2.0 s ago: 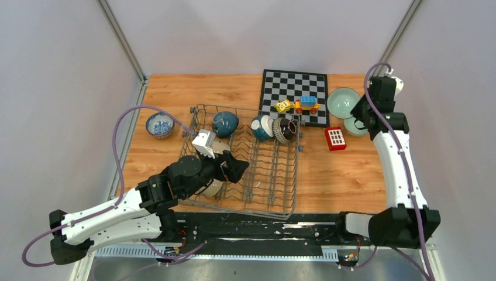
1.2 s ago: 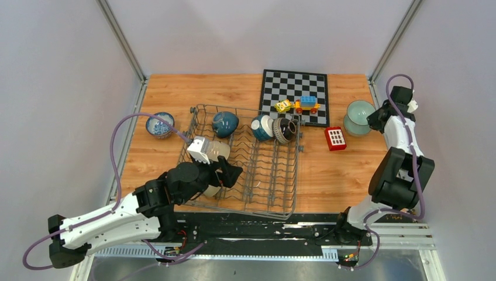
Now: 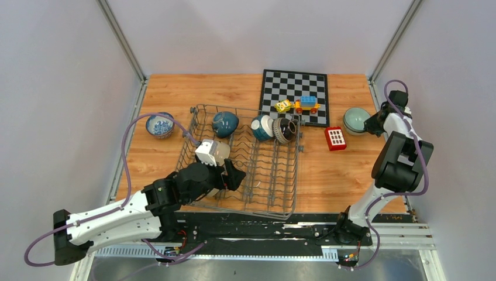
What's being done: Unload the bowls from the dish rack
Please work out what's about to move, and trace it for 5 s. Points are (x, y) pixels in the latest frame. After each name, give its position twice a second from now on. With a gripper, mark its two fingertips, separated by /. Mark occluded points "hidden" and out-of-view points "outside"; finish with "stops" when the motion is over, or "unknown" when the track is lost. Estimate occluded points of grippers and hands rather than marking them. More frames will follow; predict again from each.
robot's left gripper: (225, 168)/(245, 172) (226, 169)/(246, 173) (226, 168)/(245, 172) (225, 169)/(245, 173) (226, 170)/(245, 174) (227, 170)/(246, 174) (228, 170)/(247, 175) (225, 163)/(245, 168) (207, 150)/(232, 155) (198, 159)/(223, 162) (223, 155)/(244, 158)
robot's right gripper: (366, 129)/(366, 129) (366, 129)/(367, 130) (366, 127)/(369, 131) (368, 126)/(371, 130) (370, 129)/(370, 129) (369, 130)/(369, 130) (367, 126)/(372, 132) (355, 90)/(365, 97) (290, 118)/(301, 115) (271, 174)/(279, 170) (289, 140)/(299, 141)

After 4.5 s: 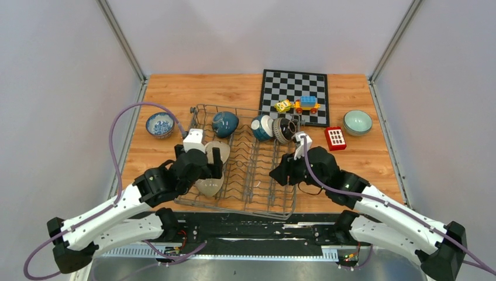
robot's left gripper: (197, 160)/(222, 162) (226, 153)/(247, 156) (258, 133)/(277, 132) (252, 126)/(267, 120) (268, 134)/(279, 128) (269, 138)/(280, 132) (273, 133)/(283, 129) (273, 136)/(284, 133) (276, 136)/(286, 133) (278, 134)/(287, 133) (281, 134)/(287, 133)
robot's right gripper: (270, 173)/(278, 169) (290, 139)/(300, 140) (291, 131)/(302, 132) (284, 123)/(296, 124) (285, 123)/(296, 125) (285, 123)/(294, 125) stops

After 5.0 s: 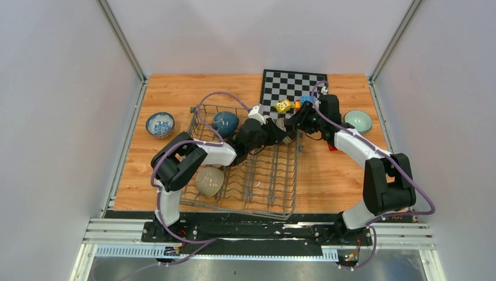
dark patterned bowl with beige inside: (285, 130) (287, 130) (288, 130) (288, 129) (288, 130) (287, 129) (286, 129) (286, 129) (286, 129) (285, 126) (287, 119)
robot's left gripper: (281, 134)/(287, 133) (283, 135)/(288, 134) (284, 134)/(288, 133) (287, 132)/(287, 131) (286, 131)/(288, 131) (288, 130)/(292, 130) (292, 130)/(293, 130) (292, 130)/(292, 130) (290, 128)/(290, 128) (287, 125)/(287, 125) (288, 121)/(288, 121)
robot's right gripper: (288, 121)/(295, 125) (289, 121)/(295, 125) (290, 121)/(296, 125) (291, 120)/(297, 124) (290, 121)/(297, 125) (291, 120)/(297, 124) (290, 118)/(297, 123) (290, 118)/(297, 123) (293, 109)/(301, 115) (294, 110)/(302, 114) (306, 105)/(317, 109)

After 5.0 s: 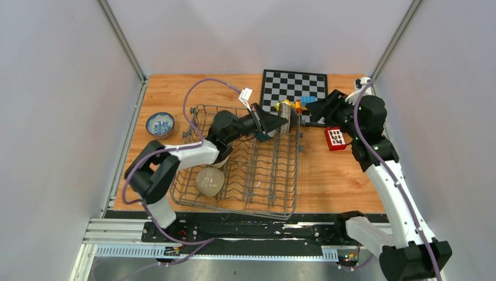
dark patterned bowl with beige inside: (287, 118) (266, 136) (244, 153) (250, 178) (257, 199) (259, 202) (257, 200) (256, 198) (269, 185) (284, 164) (277, 160)
robot's left gripper: (287, 120)/(287, 120) (259, 143)/(260, 144) (245, 172)/(245, 172) (250, 195)/(250, 196) (248, 214)/(248, 215) (249, 216)/(249, 216) (249, 215)/(248, 215) (250, 214)/(249, 214) (252, 180)/(251, 209) (237, 154)/(259, 165) (248, 153)/(272, 149)
robot's right gripper: (307, 104)/(318, 109) (305, 107)/(318, 109) (293, 143)/(308, 135) (287, 167)/(300, 156) (270, 182)/(278, 168) (267, 186)/(273, 175) (264, 190)/(270, 182) (266, 185)/(266, 185) (278, 170)/(278, 170) (302, 158)/(302, 158) (294, 157)/(294, 157)

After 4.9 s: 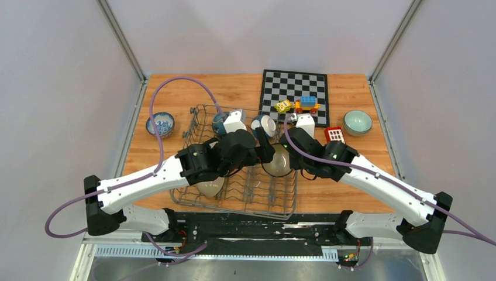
dark patterned bowl with beige inside: (277, 160) (274, 157) (272, 157) (271, 159) (271, 159) (271, 160) (271, 161) (265, 160) (193, 133) (156, 145) (153, 155)
robot's left gripper: (249, 152)/(273, 149) (247, 152)/(264, 150) (252, 154)/(259, 153) (255, 155)/(258, 155) (255, 157)/(258, 157) (257, 157)/(257, 157) (256, 159)/(258, 159) (250, 156)/(250, 156) (172, 127)/(172, 127) (140, 158)/(140, 158) (145, 165)/(145, 165)
robot's right gripper: (294, 157)/(294, 157) (290, 156)/(290, 156) (288, 156)/(288, 156) (287, 158)/(287, 158) (287, 160)/(287, 160) (287, 160)/(287, 160) (287, 161)/(287, 161) (270, 157)/(292, 154) (284, 167)/(305, 159) (277, 175)/(296, 166) (280, 177)/(299, 168)

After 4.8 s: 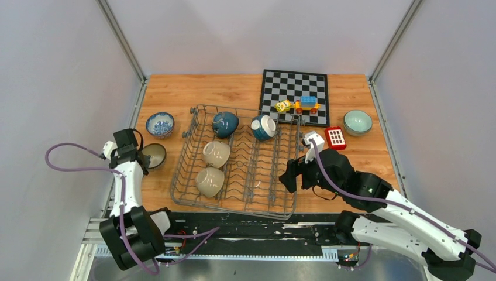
robot's left gripper: (144, 168)/(144, 168) (145, 163)/(145, 163) (146, 166)/(147, 165) (142, 169)/(147, 160) (131, 156)/(144, 136) (171, 116)/(195, 108) (217, 112)/(241, 116) (241, 123)/(260, 126) (246, 126)/(260, 122) (245, 130)/(259, 126) (250, 129)/(262, 125)
robot's right gripper: (280, 177)/(298, 168) (280, 178)/(298, 168) (280, 177)/(299, 168) (282, 176)/(300, 166) (281, 174)/(300, 164) (278, 165)/(298, 155) (283, 148)/(304, 139) (279, 131)/(297, 129) (271, 127)/(280, 128) (269, 124)/(278, 127) (268, 123)/(277, 126)

